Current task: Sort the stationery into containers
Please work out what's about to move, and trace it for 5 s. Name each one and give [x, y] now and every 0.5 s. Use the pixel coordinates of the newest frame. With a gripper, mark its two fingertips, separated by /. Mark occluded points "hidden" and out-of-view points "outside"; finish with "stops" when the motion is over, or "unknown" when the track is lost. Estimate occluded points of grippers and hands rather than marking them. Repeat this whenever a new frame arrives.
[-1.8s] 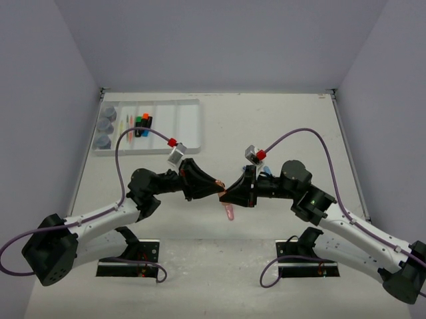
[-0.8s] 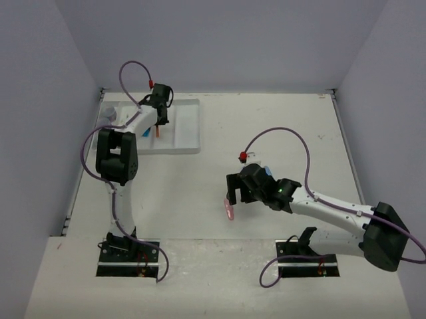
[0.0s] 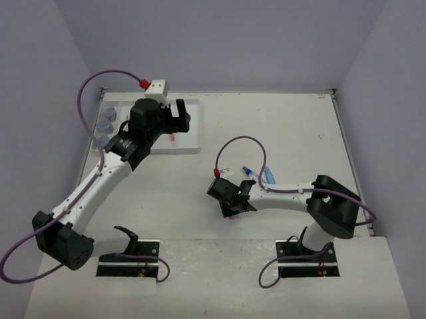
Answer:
orange correction tape: [170, 132] [170, 132] [170, 132] [170, 132] hidden [167, 134] [157, 138] hidden [161, 140] hidden [161, 140]
pink correction tape: [229, 209] hidden [222, 175] [223, 167] hidden hidden [166, 124] stops
blue correction tape: [269, 175] [269, 175] [269, 175] [269, 175] hidden hidden [269, 175] [269, 175] [269, 176] [271, 171] [247, 157]
robot's left gripper: [165, 117]/[189, 117] [193, 169]/[206, 172] [216, 173]/[222, 176] [225, 167]/[225, 167] [173, 90]/[174, 90] [154, 105]/[163, 106] [150, 110]/[172, 108] [172, 142]/[194, 146] [172, 149]/[192, 155] [178, 152]/[197, 159] [214, 164]/[226, 174]
robot's right gripper: [226, 212]/[232, 210] [228, 201]/[232, 199] [222, 186]/[226, 184] [214, 186]/[231, 179] [239, 178]/[263, 175] [251, 178]/[274, 178] [267, 165]/[280, 166] [268, 170]/[277, 170] [266, 174]/[273, 174] [270, 168]/[275, 168] [246, 150]/[251, 149]

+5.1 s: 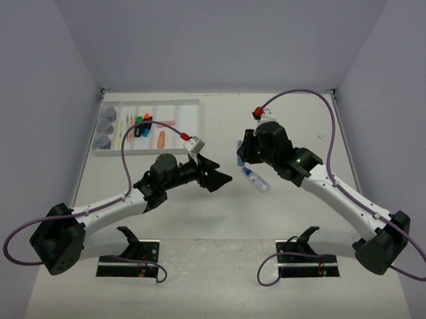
blue correction tape: [240, 154] [227, 150] [212, 135] [190, 125] [168, 130] stops
clear glue bottle with blue cap: [256, 179] [256, 179] [256, 179] [256, 179] [256, 179] [256, 179] [256, 179] [248, 180] [241, 181] [219, 148] [197, 111]
robot's left gripper: [219, 165]/[231, 176] [225, 155]/[233, 163] [225, 149]/[227, 150] [167, 118]/[169, 118] [155, 123]/[171, 119] [159, 124]/[178, 118] [146, 128]/[167, 130] [134, 150]/[157, 151] stops
robot's right gripper: [240, 150]/[245, 150] [226, 149]/[231, 148] [224, 148]/[229, 147] [251, 142]/[268, 144] [248, 154]/[265, 155] [249, 172]/[265, 169] [255, 178]/[259, 176] [239, 154]/[239, 154] [237, 191]/[250, 186] [224, 163]/[228, 162] [195, 118]/[200, 118]

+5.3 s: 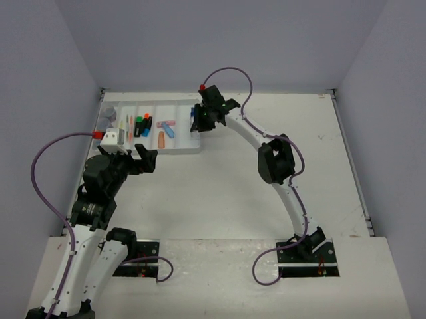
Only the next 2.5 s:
robot's left gripper: [132, 150]/[156, 151] [131, 150]/[155, 150] [111, 154]/[136, 147] [109, 160]/[134, 153] [119, 159]/[144, 156] [122, 158]/[147, 157]
robot's right gripper: [193, 131]/[198, 131] [184, 126]/[203, 126] [255, 119]/[281, 117] [295, 154]/[322, 159] [293, 161]/[320, 165] [292, 161]/[318, 165]

